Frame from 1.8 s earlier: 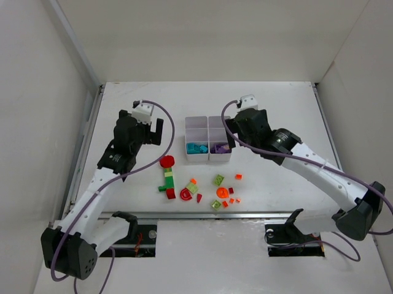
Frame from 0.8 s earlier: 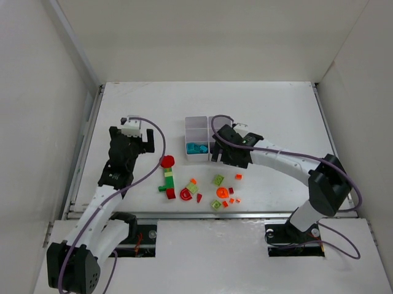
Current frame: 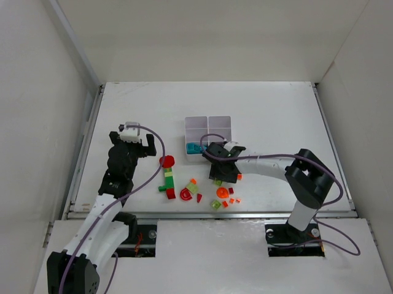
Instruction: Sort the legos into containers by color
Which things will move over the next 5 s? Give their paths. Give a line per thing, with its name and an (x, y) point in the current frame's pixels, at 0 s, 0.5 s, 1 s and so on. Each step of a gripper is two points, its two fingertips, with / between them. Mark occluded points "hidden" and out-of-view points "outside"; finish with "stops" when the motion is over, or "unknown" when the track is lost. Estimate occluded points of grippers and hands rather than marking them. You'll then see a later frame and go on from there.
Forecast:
red rounded brick: (167, 160) (167, 160) (167, 160) (167, 160) (167, 160) (167, 160) (167, 160) (167, 160) hidden hidden (171, 145)
green and lime brick stack: (168, 172) (168, 172) (168, 172) (168, 172) (168, 172) (168, 172) (168, 172) (168, 172) (168, 174) (169, 170) (173, 159)
green and red brick stack: (169, 187) (169, 187) (169, 187) (169, 187) (169, 187) (169, 187) (169, 187) (169, 187) (168, 189) (169, 186) (176, 175)
robot's left gripper: (129, 134)/(153, 136) (129, 135)/(153, 137) (129, 135)/(153, 137) (126, 136)/(150, 137) (129, 135)/(152, 138) (155, 135)/(156, 157) (169, 146)/(158, 164) (171, 153)/(160, 168) (172, 158)/(166, 166) (173, 157)/(167, 165) (169, 133)/(166, 144)
robot's right gripper: (215, 178)/(227, 180) (209, 171)/(217, 171) (217, 118)/(224, 120) (218, 129)/(225, 131) (213, 129)/(228, 131) (206, 125)/(225, 122) (220, 134)/(240, 131) (222, 137)/(241, 134) (222, 139)/(240, 136) (221, 140)/(239, 136) (208, 140)/(225, 132)

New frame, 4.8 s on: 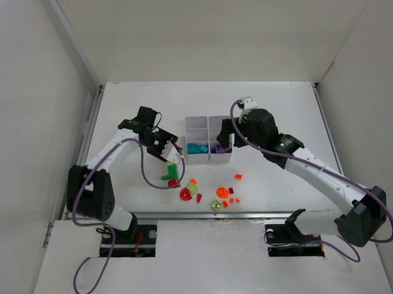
red rounded brick: (171, 148) (171, 141) (170, 135) (170, 132) (173, 132) (182, 131) (187, 134) (191, 137) (192, 135) (190, 130) hidden
red flower-shaped brick: hidden hidden (173, 136) (173, 135) (176, 135) (186, 135) (191, 138) (196, 140) (201, 145) (217, 141) (238, 124)
green and lime brick stack: (171, 161) (176, 156) (180, 150) (181, 148) (185, 147) (196, 144) (202, 146) (208, 148) (214, 151) (227, 149) (245, 133)
green and red brick stack: (173, 176) (181, 172) (190, 167) (193, 166) (199, 164) (209, 160) (216, 160) (222, 160) (229, 163) (239, 162) (251, 149)
robot's left gripper: (171, 142)/(166, 151) (168, 128)/(169, 140) (168, 129)/(170, 141) (168, 128)/(170, 141) (167, 127)/(171, 150) (180, 133)/(181, 160) (186, 128)/(185, 155) (196, 130)/(195, 155) (196, 134)/(195, 143) (192, 123)/(194, 131) (193, 117)/(196, 125)
robot's right gripper: (217, 138)/(235, 133) (180, 135)/(193, 123) (169, 143)/(179, 131) (171, 148)/(178, 140) (173, 148)/(176, 144) (187, 143)/(190, 137) (199, 149)/(202, 142) (199, 149)/(201, 142) (200, 149)/(203, 142) (216, 145)/(221, 139) (233, 128)/(240, 124)

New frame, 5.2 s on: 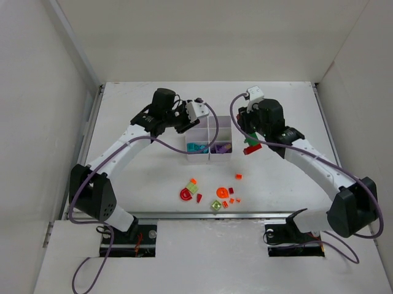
red flower-shaped brick: (241, 118) (258, 118) (259, 118) (259, 118) (258, 118) (258, 119) (258, 119) (257, 120) stops
green and lime brick stack: (247, 127) (261, 129) (262, 129) (262, 129) (262, 129) (261, 129) (261, 129) (260, 130) stops
green and red brick stack: (252, 144) (263, 144) (263, 144) (263, 144) (263, 144) (263, 144) stops
robot's left gripper: (193, 117)/(196, 124) (193, 120)/(195, 127) (193, 120)/(196, 126) (193, 120)/(196, 127) (193, 121)/(195, 128) (193, 121)/(195, 128) (195, 123)/(196, 130) (196, 126)/(196, 133) (197, 127)/(197, 134) (198, 127)/(198, 134) (197, 130)/(197, 140)
robot's right gripper: (239, 120)/(246, 117) (255, 121)/(262, 120) (255, 121)/(263, 120) (255, 121)/(263, 120) (255, 122)/(262, 120) (254, 122)/(262, 120) (254, 122)/(261, 120) (253, 123)/(260, 122) stops

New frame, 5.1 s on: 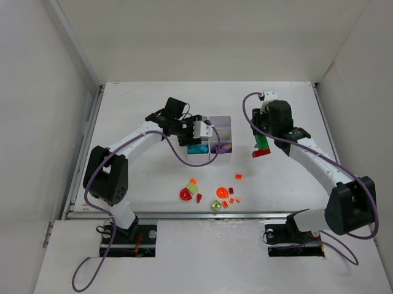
red flower-shaped brick: (255, 121) (253, 122) (237, 118) (218, 130) (216, 130) (214, 131) (214, 131) (205, 123) (197, 133) (193, 137) (193, 139)
green and lime brick stack: (259, 132) (258, 132) (245, 127) (229, 134) (228, 133) (227, 134) (227, 134) (228, 134) (232, 136) (233, 136) (232, 129)
green and red brick stack: (261, 146) (260, 146) (253, 142) (240, 145) (240, 142) (240, 143) (239, 143) (246, 146) (250, 147) (251, 148) (249, 143)
robot's left gripper: (197, 130)/(196, 142) (198, 126)/(198, 141) (202, 109)/(203, 132) (212, 118)/(210, 139) (216, 127)/(214, 136) (216, 127)/(214, 138) (216, 129)/(214, 137) (206, 121)/(205, 128) (198, 128)/(198, 135) (195, 122)/(196, 140) (200, 117)/(200, 139)
robot's right gripper: (252, 125)/(259, 123) (250, 125)/(257, 123) (233, 123)/(237, 116) (216, 136)/(217, 129) (214, 136)/(215, 127) (213, 137)/(214, 129) (213, 137)/(214, 129) (221, 139)/(223, 131) (225, 140)/(227, 132) (226, 140)/(228, 132) (225, 134)/(227, 127)

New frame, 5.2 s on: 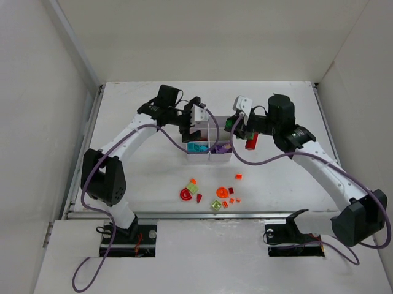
green and lime brick stack: (231, 124) (230, 120) (232, 112) (227, 115) (227, 114) (225, 114) (222, 115) (220, 117) (218, 119) (217, 121) (217, 122)
green and red brick stack: (249, 138) (247, 134) (244, 125) (240, 126) (239, 126) (237, 126) (233, 127) (232, 129) (231, 131) (229, 133) (229, 134)
robot's left gripper: (203, 116)/(203, 139) (214, 109)/(212, 135) (219, 101)/(219, 130) (230, 103)/(229, 128) (230, 113)/(230, 122) (229, 114)/(229, 122) (225, 114)/(225, 123) (224, 116)/(223, 124) (219, 106)/(218, 135) (217, 111)/(216, 128) (216, 117)/(216, 125)
robot's right gripper: (224, 128)/(226, 120) (223, 123)/(225, 115) (223, 116)/(225, 106) (217, 119)/(220, 108) (217, 117)/(220, 107) (216, 127)/(223, 101) (225, 130)/(232, 109) (223, 126)/(226, 117) (223, 127)/(226, 118) (222, 131)/(224, 123) (222, 132)/(224, 124)

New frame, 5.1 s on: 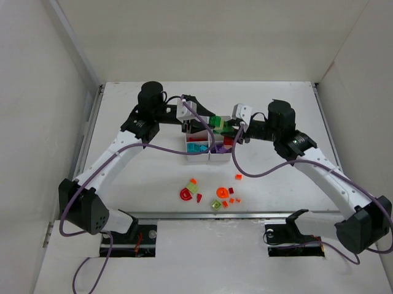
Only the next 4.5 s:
green and lime brick stack: (217, 123) (212, 112) (210, 113) (210, 115) (209, 115) (211, 118) (213, 123) stops
green and red brick stack: (228, 134) (227, 143) (241, 135) (251, 136) (251, 144) stops
robot's left gripper: (215, 116)/(215, 125) (211, 107)/(212, 115) (207, 107)/(208, 114) (206, 110)/(207, 118) (206, 110)/(208, 117) (209, 113)/(209, 121) (210, 119)/(210, 127) stops
robot's right gripper: (222, 133)/(224, 124) (224, 143)/(225, 136) (238, 131)/(243, 125) (248, 133)/(254, 131) (246, 135)/(256, 130) (220, 139)/(225, 121) (212, 133)/(216, 115) (208, 129)/(210, 120) (208, 130)/(211, 117) (211, 130)/(214, 121)

